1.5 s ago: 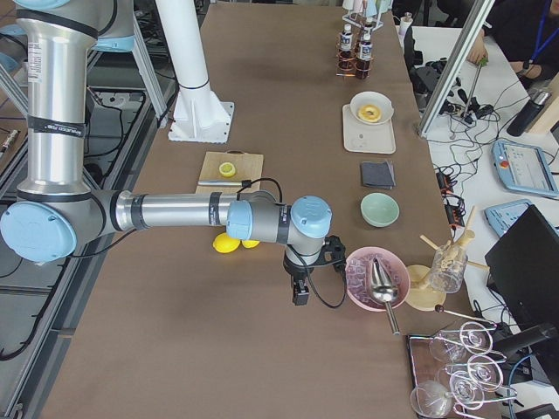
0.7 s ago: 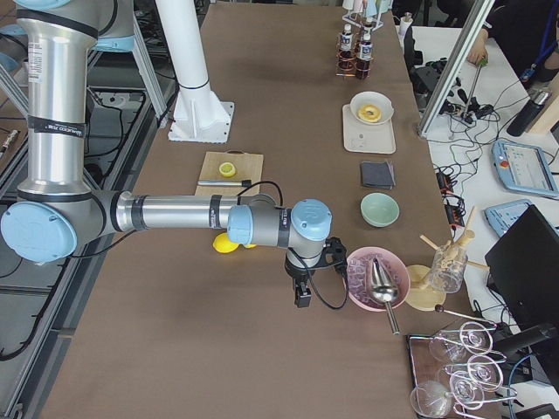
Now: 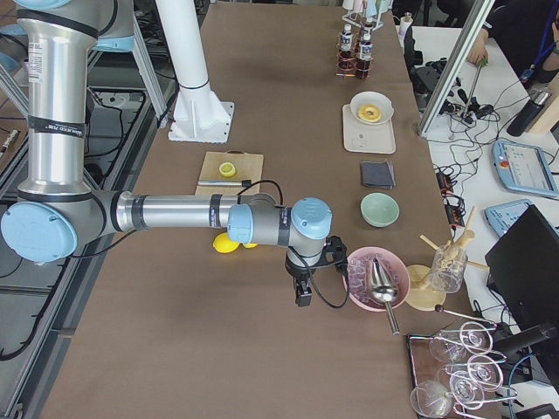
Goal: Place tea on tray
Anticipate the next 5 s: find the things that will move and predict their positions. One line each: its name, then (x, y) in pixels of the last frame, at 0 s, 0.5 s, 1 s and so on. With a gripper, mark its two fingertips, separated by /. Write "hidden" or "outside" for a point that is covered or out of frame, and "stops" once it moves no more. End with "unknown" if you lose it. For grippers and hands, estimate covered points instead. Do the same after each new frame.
robot's left gripper: outside outside outside outside outside outside (340, 1)/(339, 9) (348, 17)/(346, 25) (352, 22)/(351, 29) (352, 26)/(352, 33) (351, 27)/(350, 34)
robot's right gripper: (293, 271)/(299, 301) (293, 270)/(299, 300) (293, 270)/(300, 300) (298, 260)/(305, 289) (303, 247)/(312, 276) stops

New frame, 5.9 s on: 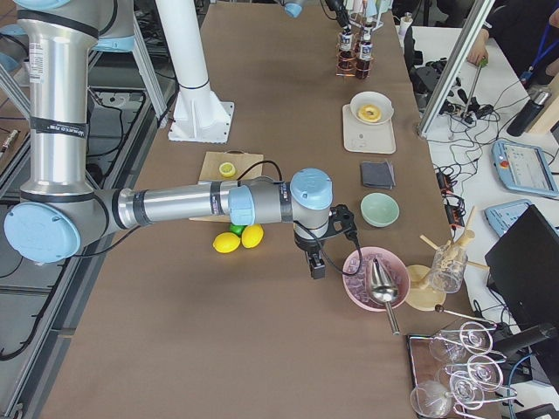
dark tea bottle with white cap: (345, 49) (347, 40) (349, 31) (347, 30) (338, 46) (328, 62) (314, 86) (304, 103) (301, 107) stops
robot's left gripper: (349, 28)/(348, 33) (350, 29)/(349, 32) (354, 18)/(354, 20) outside/(355, 0) outside (338, 30)/(337, 33) (319, 69)/(317, 73) (307, 85)/(304, 89) (306, 87)/(303, 91) (307, 87)/(304, 92) (311, 74)/(303, 84)

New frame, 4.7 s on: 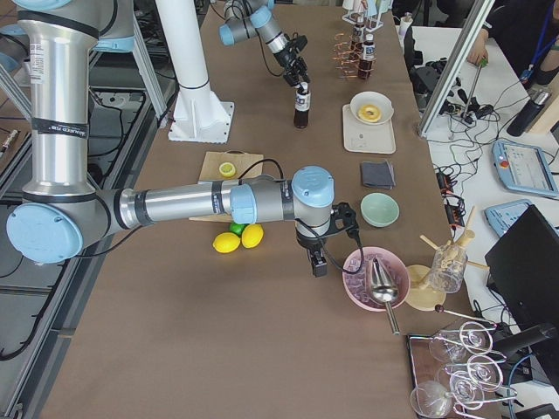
dark tea bottle with white cap: (301, 107) (301, 107) (301, 107) (301, 107) (301, 107) (301, 107) (301, 107) (301, 107) (301, 107) (302, 105) (313, 103)
robot's left gripper: (308, 85)/(303, 92) (315, 65)/(307, 74) (325, 31)/(320, 38) (318, 8)/(313, 18) outside stops
robot's right gripper: (307, 243)/(317, 271) (309, 240)/(319, 269) (322, 213)/(333, 240) (335, 149)/(344, 170) (325, 95)/(328, 113) (309, 74)/(308, 89) (304, 77)/(303, 90) (305, 79)/(304, 90) (308, 81)/(307, 92) (307, 83)/(307, 91) (315, 80)/(315, 85)

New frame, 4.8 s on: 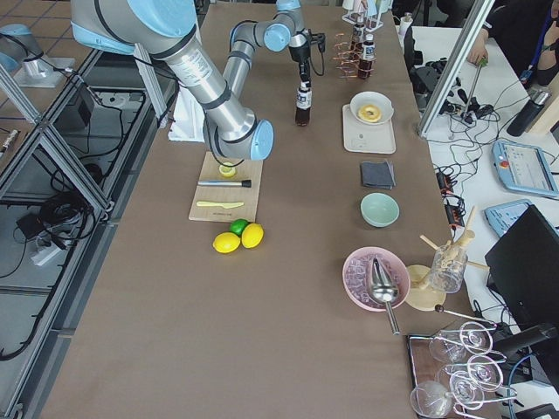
dark tea bottle with white cap: (303, 104) (331, 102) (363, 109) (370, 116) (373, 123) stops
robot's right gripper: (309, 83)/(309, 87) (337, 78)/(337, 83) (375, 84)/(375, 89) (386, 97)/(387, 102) (384, 101)/(384, 105) (383, 102)/(384, 107) (386, 92)/(387, 104) (377, 93)/(378, 111) (344, 143)/(347, 164) (321, 192)/(324, 215) (302, 227)/(302, 252)

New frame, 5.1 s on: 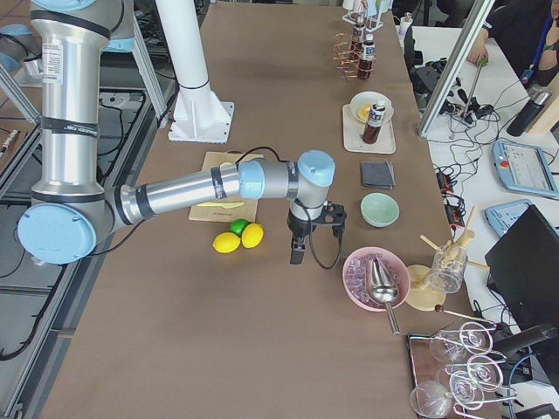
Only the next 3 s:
robot's right gripper: (295, 237)/(294, 262) (265, 278)/(264, 308) (265, 283)/(264, 313) (265, 283)/(264, 313) (266, 282)/(265, 313) stops

